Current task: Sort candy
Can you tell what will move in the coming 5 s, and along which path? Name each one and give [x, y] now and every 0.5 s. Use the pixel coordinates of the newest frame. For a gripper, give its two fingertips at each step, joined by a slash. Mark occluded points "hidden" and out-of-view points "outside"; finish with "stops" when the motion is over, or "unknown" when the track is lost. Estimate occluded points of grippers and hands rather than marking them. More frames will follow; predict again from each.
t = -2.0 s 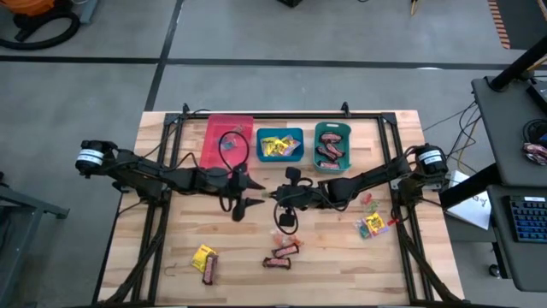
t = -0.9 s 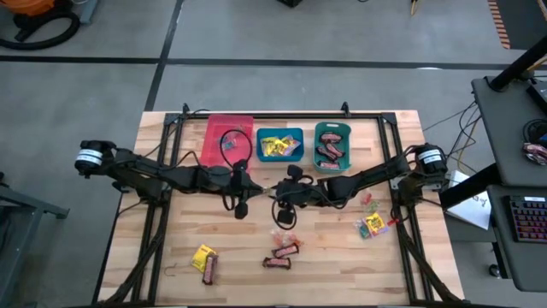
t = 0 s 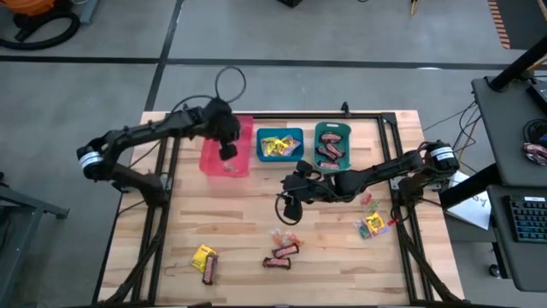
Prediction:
red wrapped hard candy: [366, 200] [366, 200] [366, 200] [366, 200] [366, 200] hidden hidden hidden hidden hidden [320, 197]
robot's left gripper: [237, 138]/[237, 138] [238, 136]/[238, 136] [237, 133]/[239, 137] [238, 129]/[241, 135] [247, 153]/[249, 161] [247, 164]/[249, 172] [247, 164]/[249, 172] [247, 164]/[249, 172] [248, 164]/[250, 172] [253, 167]/[255, 174] [269, 173]/[270, 182]
robot's right gripper: [278, 193]/[281, 183] [280, 194]/[283, 183] [281, 194]/[285, 183] [287, 195]/[291, 185] [301, 204]/[305, 194] [336, 209]/[341, 200] [361, 212]/[367, 204] [363, 200]/[372, 195] [357, 197]/[361, 195] [354, 197]/[354, 196] [318, 200]/[318, 200]

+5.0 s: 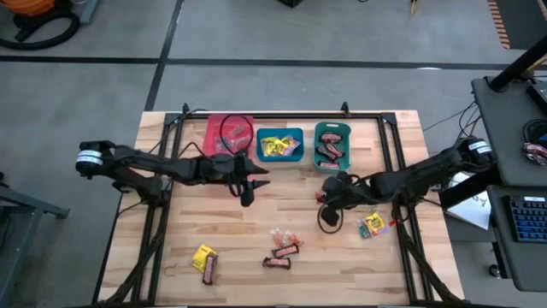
red wrapped hard candy: [320, 197] [313, 195] [306, 194] [305, 193] [304, 193] [300, 191] [288, 184] hidden hidden hidden hidden
robot's left gripper: [269, 173]/[270, 182] [284, 182]/[284, 190] [290, 183]/[291, 192] [304, 187]/[305, 196] [305, 191]/[305, 192] [304, 191]/[304, 191] [281, 177]/[281, 177] [229, 139]/[230, 139] [222, 130]/[222, 130] [221, 124]/[224, 128] [223, 127]/[227, 133]
robot's right gripper: [318, 200]/[318, 200] [305, 195]/[305, 195] [303, 195]/[303, 195] [302, 195]/[302, 195] [302, 195]/[302, 195] [301, 198]/[302, 191] stops

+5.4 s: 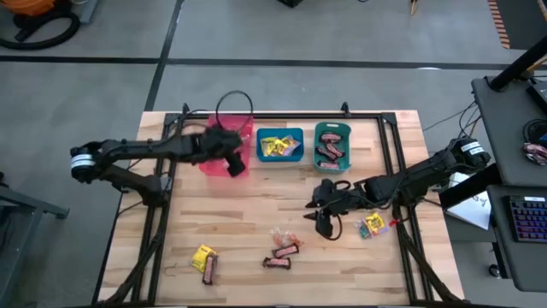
brown Snickers bar: [285, 251] [285, 251] [285, 251] [285, 250] [284, 249] [290, 233] [307, 192] [325, 150] [328, 140] [329, 141] [332, 143]
robot's left gripper: [238, 143]/[242, 150] [253, 180]/[255, 188] [257, 191]/[258, 199] [258, 192]/[259, 200] [259, 192]/[260, 201] [259, 192]/[260, 201] [259, 192]/[260, 200] [259, 192]/[260, 200] [259, 186]/[260, 195] [258, 186]/[260, 194] [239, 205]/[242, 212]
robot's right gripper: [304, 217]/[306, 208] [305, 233]/[304, 224] [292, 248]/[290, 239] [290, 253]/[288, 243] [290, 249]/[289, 246] [289, 246]/[288, 243] [297, 182]/[297, 180] [328, 140]/[329, 138] [336, 136]/[337, 133] [336, 138]/[340, 132] [323, 162]/[325, 158]

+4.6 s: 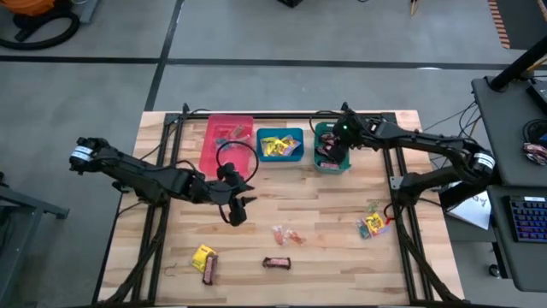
brown Snickers bar: [209, 269] [209, 269] [209, 269] [209, 269] hidden hidden hidden hidden [273, 240] [284, 210] [290, 188]
robot's left gripper: [255, 189]/[257, 197] [238, 208]/[241, 215] [231, 226]/[234, 232] [222, 248]/[227, 253] [210, 257]/[215, 262] [208, 259]/[214, 263] [212, 260]/[212, 260] [229, 252]/[229, 252] [269, 248]/[269, 248] [285, 204]/[285, 204] [290, 180]/[290, 180]
robot's right gripper: [333, 142]/[337, 137] [321, 170]/[323, 165] [318, 189]/[319, 184] [315, 188]/[316, 184] [315, 200]/[316, 195] [315, 208]/[316, 203] [315, 205]/[315, 200] [313, 205]/[314, 200] [309, 208]/[309, 203] [307, 212]/[307, 202] [296, 191]/[300, 179]

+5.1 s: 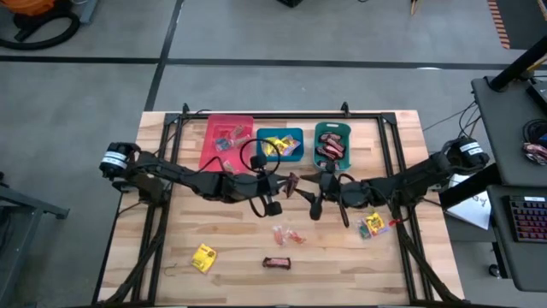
brown Snickers bar: [291, 185] [292, 182] [298, 176] hidden hidden hidden hidden hidden [326, 147] stops
robot's left gripper: [291, 178]/[291, 178] [293, 176]/[293, 176] [290, 172]/[291, 178] [270, 172]/[272, 180] [251, 190]/[252, 198] [252, 191]/[253, 199] [260, 205]/[259, 213] [271, 217]/[268, 225] [279, 233]/[274, 239] [281, 235]/[277, 240] [276, 236]/[276, 237]
robot's right gripper: [295, 188]/[299, 177] [291, 183]/[293, 178] [293, 180]/[293, 180] [319, 152]/[319, 151] [337, 142]/[338, 141] [335, 145]/[339, 139] [327, 150]/[331, 144] [321, 184]/[322, 176] [325, 206]/[326, 197] [327, 216]/[328, 207] [327, 216]/[328, 207]

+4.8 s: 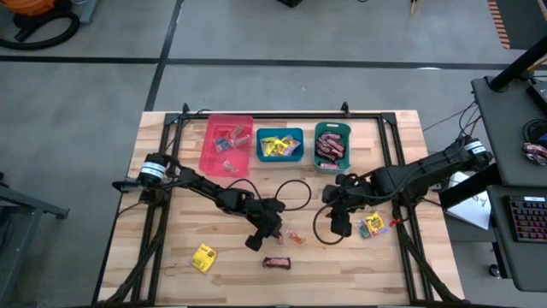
orange wrapped hard candy: [279, 236] [267, 222] hidden hidden hidden hidden hidden [224, 135] stops
robot's left gripper: [279, 237]/[279, 238] [267, 223]/[267, 223] [246, 165]/[246, 165] [223, 128]/[223, 128] [223, 126]/[224, 127] [223, 128]/[226, 132] [246, 144]/[248, 149] [257, 171]/[258, 177] stops
robot's right gripper: [327, 216]/[328, 208] [326, 212]/[327, 203] [326, 209]/[327, 202] [325, 209]/[326, 201] [325, 209]/[326, 201] [325, 209]/[327, 201] [336, 215]/[340, 208] [350, 223]/[355, 217] [355, 231]/[361, 225] [360, 231]/[366, 224] [359, 232]/[362, 228]

